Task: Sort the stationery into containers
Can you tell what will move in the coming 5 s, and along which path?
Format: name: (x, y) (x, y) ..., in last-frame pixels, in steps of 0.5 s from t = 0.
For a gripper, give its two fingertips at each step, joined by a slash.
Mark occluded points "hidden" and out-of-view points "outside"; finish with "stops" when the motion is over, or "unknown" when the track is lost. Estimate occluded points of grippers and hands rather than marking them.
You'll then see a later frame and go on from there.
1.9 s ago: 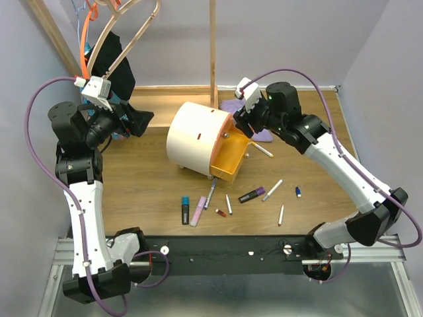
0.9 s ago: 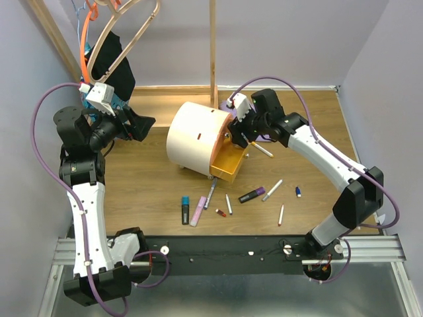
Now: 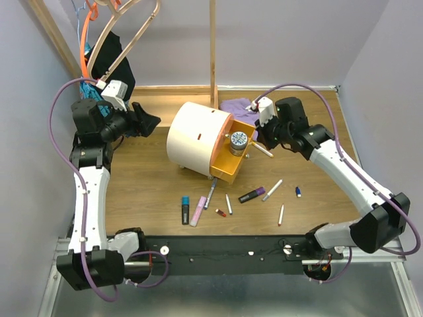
yellow drawer: (232, 151) (232, 151) (229, 151) (224, 150) (219, 150) (217, 149) stops
small jar with patterned lid: (239, 143) (238, 143) (234, 141) (229, 138) hidden hidden hidden hidden hidden hidden hidden
robot's left gripper: (144, 114)/(159, 118) (145, 121)/(160, 124) (154, 125)/(168, 128) (156, 125)/(170, 128) (156, 125)/(170, 128) (159, 123)/(173, 126) (156, 121)/(172, 126) (149, 111)/(167, 117) (153, 114)/(170, 121) (156, 115)/(172, 122) (156, 117)/(172, 124)
robot's right gripper: (258, 139)/(258, 139) (251, 149)/(251, 149) (244, 147)/(244, 147) (236, 144)/(236, 144) (229, 139)/(229, 139) (226, 139)/(226, 139) (235, 140)/(235, 140) (240, 145)/(244, 143) (232, 134)/(234, 134) (227, 133)/(229, 133) (225, 135)/(227, 135)

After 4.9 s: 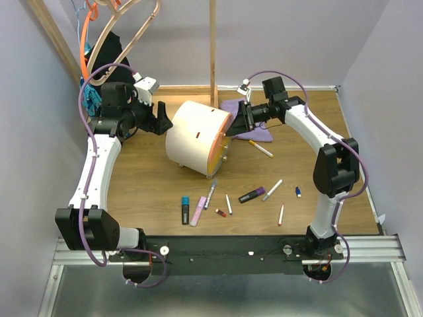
orange drawer: (220, 139) (220, 139) (221, 143) (224, 146) (226, 147) (227, 147) stops
robot's left gripper: (156, 117)/(172, 124) (156, 118)/(172, 125) (156, 120)/(172, 127) (156, 119)/(172, 126) (155, 120)/(171, 128) (172, 127)/(173, 127) (176, 128)/(177, 128) (169, 117)/(180, 125) (164, 102)/(178, 113) (161, 98)/(175, 107) (161, 99)/(175, 108)
robot's right gripper: (225, 135)/(227, 135) (222, 137)/(224, 137) (227, 143)/(228, 143) (235, 151)/(236, 151) (237, 152)/(238, 152) (237, 152)/(239, 151) (239, 153)/(241, 152) (253, 146)/(259, 143) (274, 153)/(280, 148) (269, 141)/(273, 134) (266, 151)/(269, 144)

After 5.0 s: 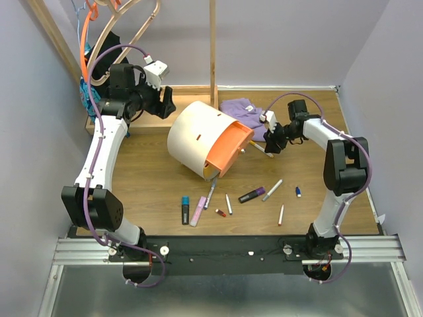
white marker with yellow cap: (261, 149) (262, 148) (267, 150) (275, 118) (264, 114) (249, 119) (243, 130) (235, 142) (234, 147) stops
robot's right gripper: (265, 151)/(268, 144) (265, 154)/(267, 149) (269, 153)/(269, 153) (285, 127)/(286, 127) (273, 101)/(273, 100) (259, 116)/(259, 115) (252, 125)/(251, 124) (246, 128)/(242, 119) (258, 112)/(259, 99) (276, 160)/(275, 150) (276, 180)/(273, 175)

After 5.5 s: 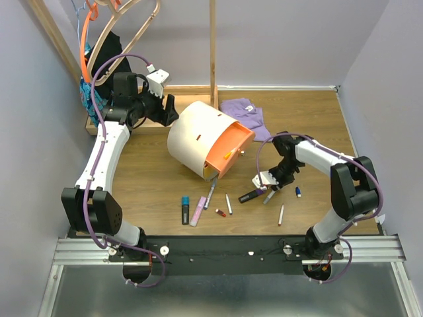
white marker with grey cap: (273, 193) (269, 185) hidden (252, 117) (244, 124) (234, 138) (233, 143) stops
robot's right gripper: (278, 189)/(275, 185) (277, 187)/(277, 187) (280, 136)/(280, 135) (265, 113)/(264, 112) (252, 116)/(251, 115) (246, 129)/(240, 119) (271, 109)/(271, 96) (270, 176)/(266, 166) (258, 194)/(252, 186) (257, 196)/(252, 188) (259, 197)/(256, 192)

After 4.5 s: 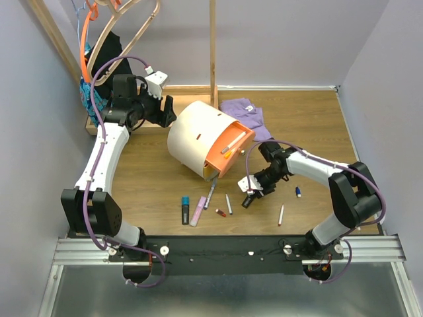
black highlighter with purple cap: (252, 196) (253, 197) (254, 145) (251, 115) (246, 121) (236, 139) (233, 148) stops
robot's left gripper: (161, 109)/(176, 117) (161, 109)/(176, 117) (161, 104)/(176, 112) (160, 103)/(175, 111) (154, 105)/(170, 113) (155, 104)/(170, 112) (145, 136)/(162, 137) (161, 179)/(176, 176) (167, 199)/(182, 198) (172, 204)/(185, 204) (173, 208)/(186, 208)
robot's right gripper: (257, 196)/(252, 188) (259, 197)/(256, 192) (268, 147)/(267, 140) (259, 115)/(257, 109) (253, 119)/(250, 114) (246, 124)/(241, 115) (259, 98)/(263, 84) (268, 97)/(287, 89) (268, 92)/(288, 87) (267, 89)/(287, 84) (268, 97)/(287, 91)

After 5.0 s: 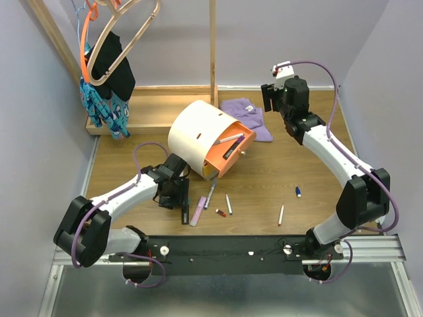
black highlighter with blue cap: (185, 210) (178, 207) (174, 206) (172, 205) (180, 199) (195, 188) (205, 167) (215, 141) (224, 130) (230, 134) (227, 142)
robot's left gripper: (173, 208)/(186, 208) (167, 206)/(180, 205) (161, 202)/(175, 201) (164, 207)/(178, 206) (176, 202)/(179, 202) (195, 189)/(198, 190) (204, 169)/(207, 171) (214, 145)/(215, 147) (223, 122)/(225, 124) (231, 127)/(234, 131) (218, 113)/(228, 124)
robot's right gripper: (268, 96)/(287, 91) (270, 94)/(290, 89) (270, 94)/(289, 88) (268, 94)/(287, 88) (267, 94)/(285, 88) (266, 91)/(285, 86) (273, 92)/(292, 86) (273, 99)/(292, 94) (274, 99)/(293, 94) (277, 108)/(296, 103) (274, 111)/(291, 104)

